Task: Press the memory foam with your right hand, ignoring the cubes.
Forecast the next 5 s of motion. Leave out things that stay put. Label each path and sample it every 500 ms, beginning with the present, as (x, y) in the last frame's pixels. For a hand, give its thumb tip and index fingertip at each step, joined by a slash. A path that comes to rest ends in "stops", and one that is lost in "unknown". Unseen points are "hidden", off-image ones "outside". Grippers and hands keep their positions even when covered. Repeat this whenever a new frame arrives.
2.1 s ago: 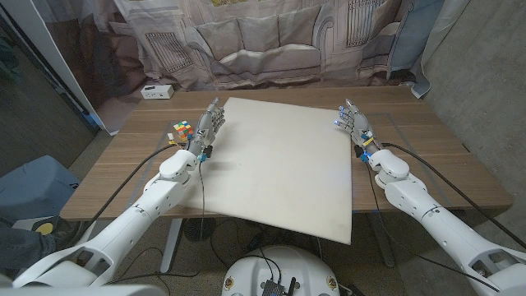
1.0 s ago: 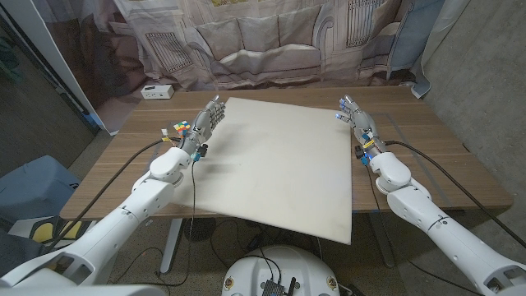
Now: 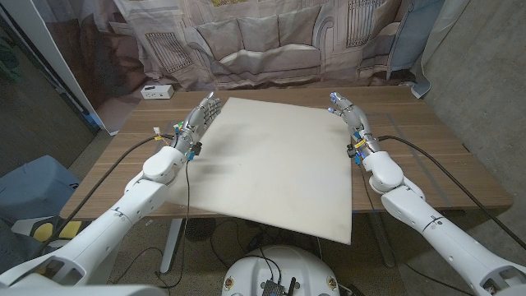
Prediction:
right robot hand: (335, 94)/(331, 95) (326, 93)/(326, 92) (320, 94)/(321, 90) (314, 98)/(319, 90) (309, 102)/(317, 92) (303, 106)/(313, 93) (297, 110)/(308, 93) (291, 114)/(303, 95) (288, 120)/(299, 99) (286, 124)/(296, 104) (285, 128)/(295, 108)

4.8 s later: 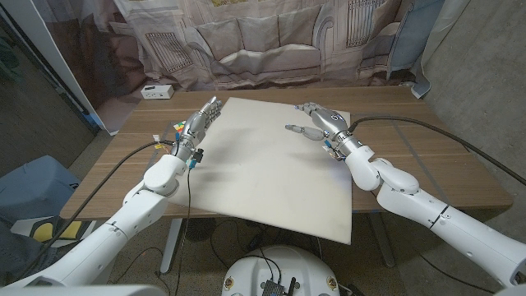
right robot hand: (285, 127)/(296, 107) (285, 131)/(295, 111) (285, 135)/(294, 116) (285, 139)/(294, 121) (286, 143)/(295, 125) (287, 146)/(296, 128) (289, 149)/(298, 131) (290, 152)/(299, 134) (291, 153)/(300, 137) stops

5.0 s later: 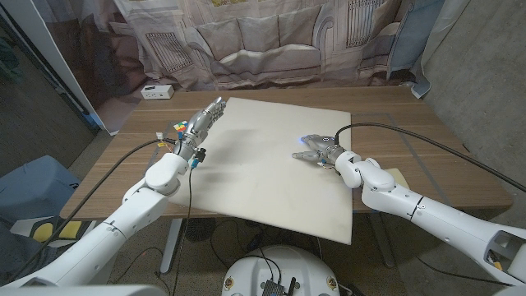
right robot hand: (293, 155)/(302, 139) (293, 155)/(302, 139) (292, 156)/(301, 139) (293, 156)/(302, 140) (293, 156)/(302, 140) (294, 156)/(302, 139) (294, 156)/(302, 139) (295, 155)/(303, 138) (296, 151)/(303, 133) (296, 146)/(303, 128) (298, 141)/(306, 123)

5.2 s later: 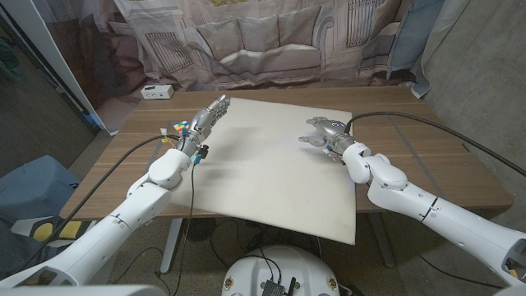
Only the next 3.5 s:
right robot hand: (298, 139)/(307, 121) (301, 134)/(309, 115) (302, 128)/(311, 109) (303, 121)/(312, 104) (306, 115)/(316, 101) (313, 108)/(320, 99) (323, 104)/(329, 98) (333, 101)/(335, 100)

